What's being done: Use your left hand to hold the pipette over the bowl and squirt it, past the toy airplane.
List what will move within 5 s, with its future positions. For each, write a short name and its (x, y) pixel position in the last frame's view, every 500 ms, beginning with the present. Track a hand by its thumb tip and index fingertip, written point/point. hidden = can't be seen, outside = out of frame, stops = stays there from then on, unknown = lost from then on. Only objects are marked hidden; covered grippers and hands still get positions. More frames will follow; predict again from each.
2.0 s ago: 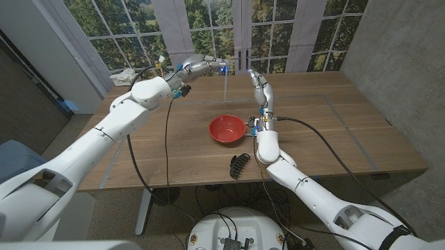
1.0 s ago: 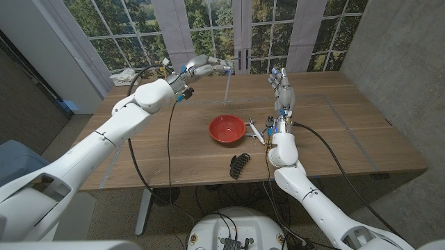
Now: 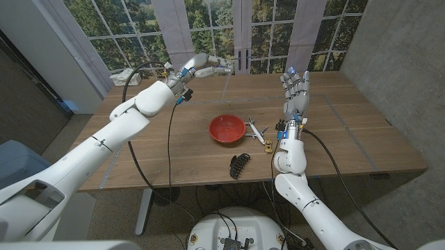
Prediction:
robot's right hand: (298, 69) (302, 70) (303, 71) (303, 70) (303, 70) (302, 70) (302, 71) (303, 71) (304, 71) stops

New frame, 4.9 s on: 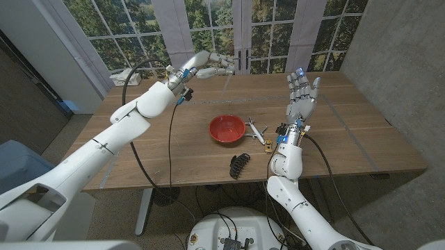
left robot hand: (233, 72)/(233, 66) (233, 72)/(233, 66) (234, 72)/(233, 66) (234, 72)/(233, 66) (234, 72)/(232, 66) (234, 72)/(232, 67) (234, 72)/(231, 67) (234, 72)/(229, 67) (233, 72)/(229, 68) (231, 71)/(228, 67) (225, 69)/(222, 65)

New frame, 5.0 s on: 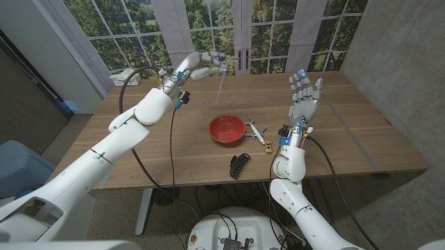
clear plastic pipette: (220, 85) (216, 85) (212, 86) (206, 88) (200, 90) (194, 93) (189, 95) (184, 98) (180, 101) (176, 104) (175, 108)
left robot hand: (225, 69)/(222, 65) (218, 68)/(216, 64) (211, 68)/(210, 64) (203, 70)/(203, 66) (195, 75)/(197, 70) (188, 80)/(190, 75) (181, 85)/(184, 80) (176, 89)/(180, 83) (172, 93)/(177, 87) (168, 96)/(173, 90) (168, 96)/(173, 87)
right robot hand: (294, 101)/(291, 78) (292, 99)/(288, 76) (290, 98)/(284, 76) (286, 96)/(280, 75) (283, 94)/(275, 76) (279, 92)/(270, 78) (275, 91)/(266, 80) (272, 90)/(263, 80) (270, 90)/(262, 81) stops

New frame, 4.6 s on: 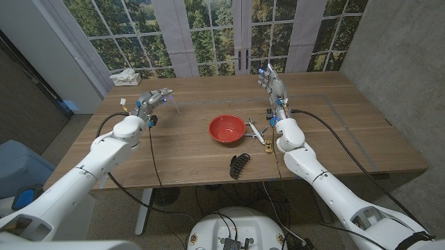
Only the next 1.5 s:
clear plastic pipette: (175, 104) (175, 109) (174, 114) (173, 119)
left robot hand: (168, 97)/(172, 91) (168, 95)/(173, 86) (168, 93)/(173, 81) (168, 91)/(174, 76)

